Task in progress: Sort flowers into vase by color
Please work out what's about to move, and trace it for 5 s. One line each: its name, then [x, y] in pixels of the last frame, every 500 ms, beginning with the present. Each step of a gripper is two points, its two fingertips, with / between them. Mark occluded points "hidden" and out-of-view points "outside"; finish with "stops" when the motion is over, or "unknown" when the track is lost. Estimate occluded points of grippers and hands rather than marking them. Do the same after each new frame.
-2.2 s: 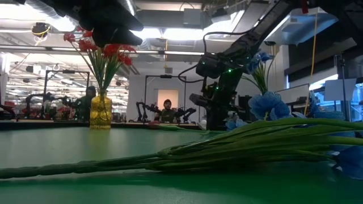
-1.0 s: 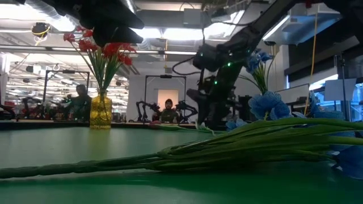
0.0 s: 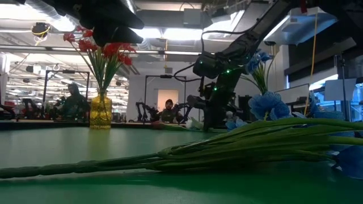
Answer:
white tulip: [214, 126] [210, 118] [206, 110] [201, 88] [208, 20] [253, 9] [273, 13] [274, 22] [270, 32] [265, 41] [263, 48]
robot's left gripper: [143, 40]/[143, 28] [143, 41]/[143, 28] [143, 41]/[143, 28] [142, 42]/[142, 30] [140, 43]/[140, 31] [140, 41]/[140, 28] [147, 28]/[148, 15] [151, 31]/[154, 21] [152, 34]/[156, 25] stops
robot's right gripper: [205, 130]/[205, 130] [200, 118]/[201, 118] [205, 121]/[207, 122] [188, 97]/[189, 97] [197, 24]/[197, 24] outside [269, 6]/[269, 6] [269, 19]/[269, 19] [254, 38]/[254, 38] [253, 45]/[253, 45] [256, 44]/[256, 44]

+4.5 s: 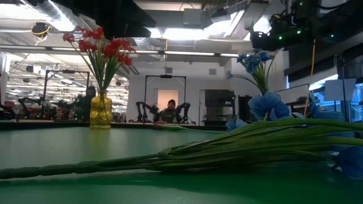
white tulip: [265, 41] [263, 48] [262, 55] [261, 61] [261, 66] [262, 71] [264, 75] [265, 78] stops
robot's left gripper: [152, 34]/[155, 26] [151, 35]/[155, 26] [152, 37]/[156, 29] [152, 37]/[156, 29] [152, 37]/[156, 29] [152, 37]/[156, 29] [152, 37]/[156, 29] [152, 36]/[156, 29] [156, 30]/[154, 16] [144, 46]/[134, 22] [180, 54]/[175, 22]
robot's right gripper: [253, 45]/[253, 45] [256, 44]/[256, 44] [256, 43]/[256, 43] [251, 52]/[252, 52] [252, 52]/[256, 52] [260, 46]/[264, 46] [263, 49]/[272, 49] [268, 40]/[278, 43] outside/[286, 9] outside outside

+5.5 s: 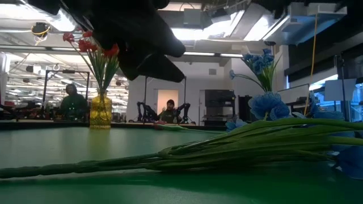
large blue flower bunch: [244, 145] [244, 145] [243, 145] [242, 145] [243, 146] [243, 142] [242, 141] [242, 140] [240, 139] [244, 104] [208, 35]
robot's left gripper: [182, 78]/[181, 54] [175, 96]/[168, 72] [193, 135]/[194, 129] [198, 121]/[195, 96] [194, 167]/[195, 174] [180, 143]/[182, 147] [184, 66]/[184, 66] [187, 99]/[186, 98] [188, 143]/[189, 151] [191, 139]/[192, 139] [194, 22]/[194, 22]

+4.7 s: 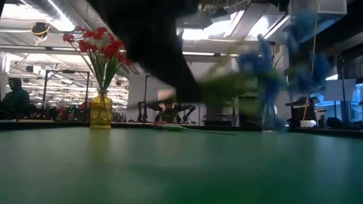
large blue flower bunch: [248, 82] [181, 3] hidden hidden hidden hidden hidden hidden hidden hidden hidden
robot's left gripper: [199, 99]/[199, 99] outside outside outside outside outside outside outside outside outside outside
robot's right gripper: outside outside outside outside outside outside outside/[190, 8] outside outside outside outside

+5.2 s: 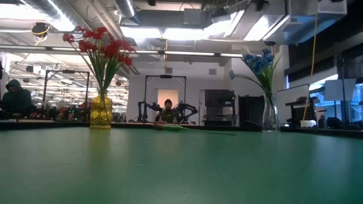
large blue flower bunch: hidden [257, 3] [274, 8] [271, 31] [269, 48] [271, 63] [273, 70] [274, 73] [275, 76] [276, 77] [277, 78]
robot's left gripper: outside outside outside [173, 3]/outside [173, 4]/outside [173, 7]/outside stops
robot's right gripper: outside [261, 12]/[261, 12] [272, 21]/[272, 21] [269, 36]/[269, 36] [267, 56]/[267, 56] [269, 71]/[269, 71] [271, 78]/[272, 78] [267, 79]/[276, 81] [269, 79]/[282, 81] [277, 87]/[289, 88] [275, 60]/[285, 67]

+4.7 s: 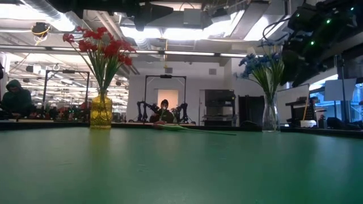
red tulip: [187, 129] [187, 129] [187, 129] [187, 129] [187, 129] [187, 129] [187, 129] [187, 129] [189, 129] [184, 118] [176, 84]
robot's left gripper: [172, 9]/outside [172, 12]/outside [169, 27]/[171, 16] [162, 45]/[166, 38] [161, 47]/[164, 38] [152, 50]/[152, 38] [152, 50]/[152, 38] [152, 51]/[152, 39] [152, 52]/[152, 39] [149, 44]/[149, 31] [143, 32]/[142, 18]
robot's right gripper: [281, 84]/[292, 86] [277, 38]/[284, 50] outside/[276, 17] outside [200, 29]/[204, 40] [192, 84]/[200, 86] [197, 119]/[208, 119] [201, 130]/[211, 129] [209, 133]/[213, 133] [211, 130]/[211, 130] [199, 93]/[199, 93]

